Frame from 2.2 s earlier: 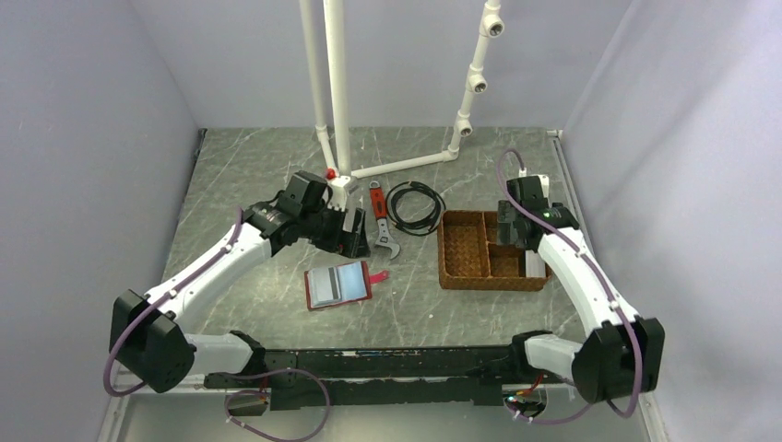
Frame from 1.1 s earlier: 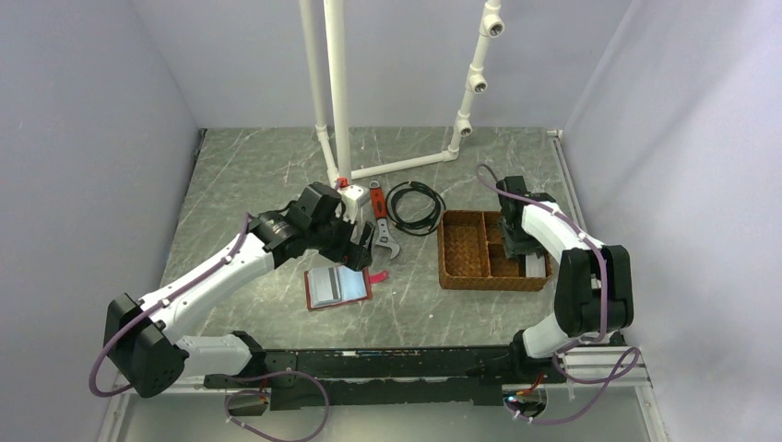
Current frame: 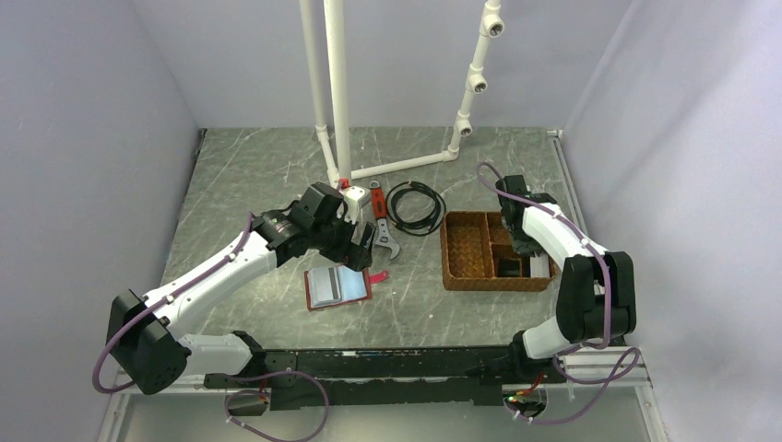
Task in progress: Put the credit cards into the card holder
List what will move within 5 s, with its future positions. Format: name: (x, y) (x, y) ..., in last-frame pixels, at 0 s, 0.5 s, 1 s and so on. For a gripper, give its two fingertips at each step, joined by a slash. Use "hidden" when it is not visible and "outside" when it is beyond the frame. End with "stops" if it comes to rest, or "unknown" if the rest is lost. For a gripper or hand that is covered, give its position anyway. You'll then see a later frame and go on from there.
black credit card: hidden hidden hidden (530, 264) (532, 262) (537, 257) (535, 244) (484, 214) (406, 230) (387, 234) (334, 243)
robot's left gripper: (342, 247)/(371, 262) (342, 247)/(371, 262) (342, 247)/(371, 262) (342, 247)/(371, 262) (342, 247)/(371, 262) (343, 249)/(371, 262) (342, 250)/(370, 262) (356, 253)/(379, 260) (383, 236)/(386, 239) (381, 238)/(381, 238) (327, 252)/(327, 252)
robot's right gripper: (536, 255)/(539, 254) (522, 260)/(540, 254) (530, 259)/(537, 257) (534, 256)/(536, 255) (534, 256)/(534, 256) (536, 250)/(536, 250) (544, 243)/(544, 243) (488, 209)/(488, 209) (411, 227)/(411, 227) (398, 226)/(398, 226) (364, 248)/(375, 244)

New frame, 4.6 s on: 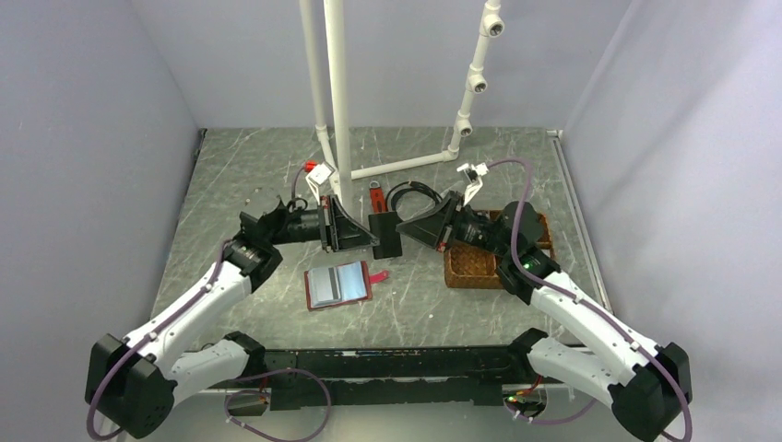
black credit card: (385, 234) (333, 248) (328, 275) (333, 284) stops
robot's left gripper: (379, 239)/(379, 239) (323, 261)/(323, 261) (326, 274)/(326, 274) (330, 283)/(330, 283) stops
robot's right gripper: (397, 226)/(397, 226) (361, 259)/(366, 257) (355, 277)/(355, 277) (356, 277)/(356, 277) (355, 278)/(355, 278) (355, 276)/(356, 276) stops

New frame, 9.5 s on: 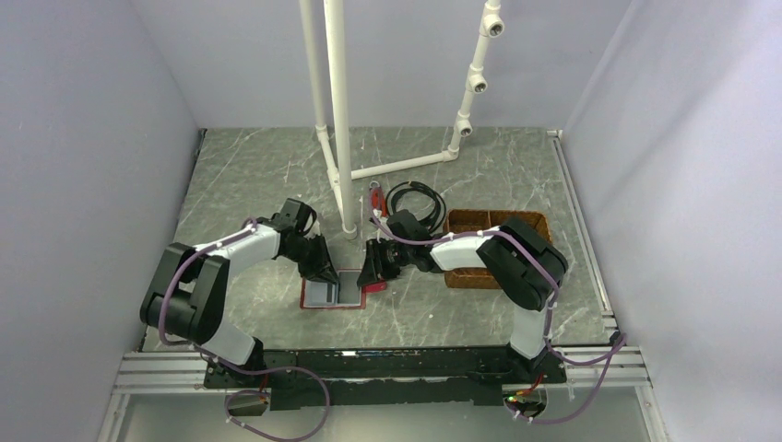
black credit card: (348, 288) (348, 288) (348, 288) (348, 288) (348, 288) (348, 288) (347, 286) (346, 286) (338, 287) (330, 287) (322, 287)
robot's left gripper: (337, 281)/(339, 280) (339, 284)/(339, 284) (340, 285)/(340, 284) (336, 285)/(339, 284) (338, 287)/(339, 286) (338, 287)/(339, 287) (338, 287)/(339, 287) (338, 288)/(340, 287) (320, 281)/(328, 277) (317, 277)/(326, 270) (301, 280)/(321, 267)
robot's right gripper: (358, 284)/(363, 283) (356, 285)/(361, 285) (356, 288)/(359, 287) (348, 286)/(354, 285) (355, 290)/(363, 289) (354, 290)/(361, 290) (352, 291)/(358, 290) (345, 289)/(351, 289) (335, 286)/(340, 286) (326, 288)/(335, 287) (313, 290)/(327, 289)

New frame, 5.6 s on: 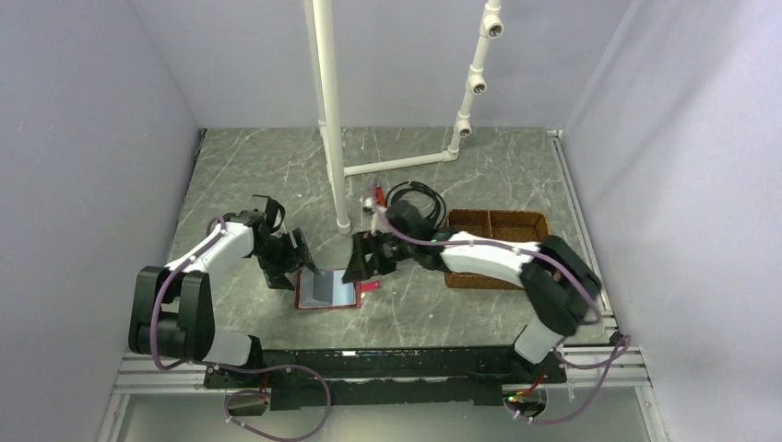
orange credit card: hidden (528, 265) (528, 265) (528, 265) (528, 265) (530, 266) (532, 266) (535, 265) (538, 259) (481, 238) (415, 249)
robot's left gripper: (295, 287)/(318, 273) (304, 284)/(307, 283) (302, 270)/(325, 261) (303, 252)/(332, 252) (305, 251)/(334, 252) (303, 251)/(332, 252) (303, 251)/(332, 252) (303, 251)/(332, 251) (302, 251)/(332, 251) (280, 273)/(309, 256) (287, 284)/(313, 263)
robot's right gripper: (344, 278)/(363, 273) (472, 233)/(497, 246) (511, 240)/(542, 245) (525, 252)/(546, 254) (528, 263)/(549, 263) (535, 263)/(547, 263) (539, 261)/(543, 262) (541, 259)/(542, 259) (544, 249)/(545, 249) (426, 212)/(427, 212) (367, 247)/(367, 247)

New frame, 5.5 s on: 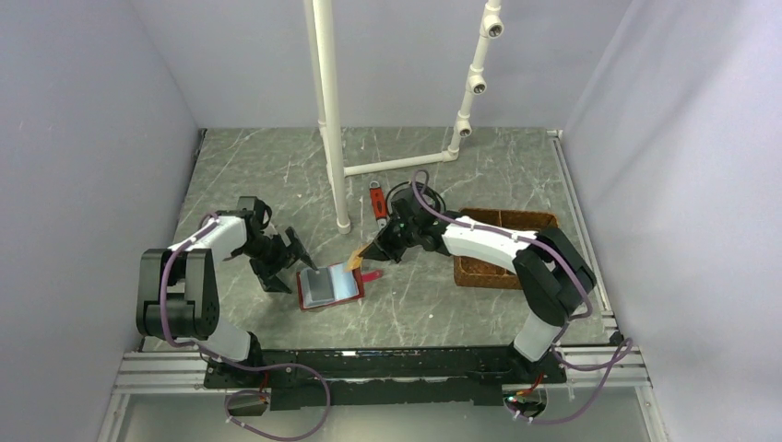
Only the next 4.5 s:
orange credit card: (356, 259) (346, 279) (343, 287) (343, 284) (339, 282) (336, 281) (332, 279) (329, 278) (327, 278) (318, 284)
robot's left gripper: (292, 290)/(316, 269) (297, 297)/(314, 279) (299, 294)/(310, 283) (298, 294)/(309, 282) (298, 294)/(310, 282) (298, 294)/(310, 282) (298, 294)/(310, 282) (297, 294)/(310, 282) (284, 293)/(307, 271) (295, 295)/(297, 293)
robot's right gripper: (361, 255)/(361, 256) (347, 273)/(347, 273) (346, 283)/(346, 283) (347, 280)/(347, 280) (343, 282)/(343, 282) (337, 276)/(337, 276) (336, 274)/(336, 274) (334, 274)/(334, 274) (331, 274)/(331, 274) (326, 279)/(328, 279)

